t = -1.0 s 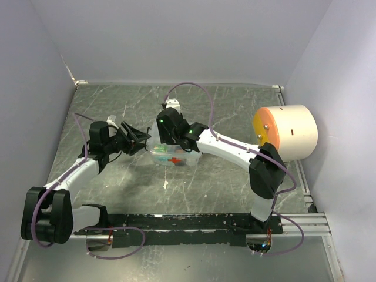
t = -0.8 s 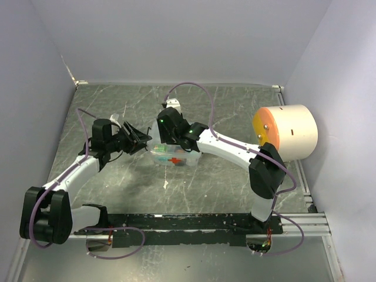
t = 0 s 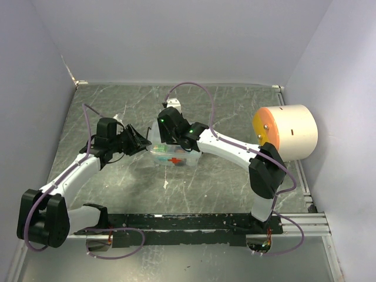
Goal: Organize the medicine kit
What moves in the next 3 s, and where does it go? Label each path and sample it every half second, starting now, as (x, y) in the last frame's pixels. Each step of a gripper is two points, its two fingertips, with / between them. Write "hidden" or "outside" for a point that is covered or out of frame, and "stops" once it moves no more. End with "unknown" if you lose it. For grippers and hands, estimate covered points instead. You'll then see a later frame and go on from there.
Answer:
robot's left gripper: (146, 147)/(151, 143) (147, 148)/(152, 144) (149, 149)/(155, 146) (151, 148)/(155, 146) (143, 144)/(156, 141) (111, 125)/(132, 122) (93, 127)/(116, 126)
robot's right gripper: (162, 136)/(172, 133) (162, 136)/(172, 133) (162, 135)/(171, 133) (161, 135)/(170, 133) (162, 133)/(173, 131) (193, 125)/(209, 124) (227, 129)/(249, 130)

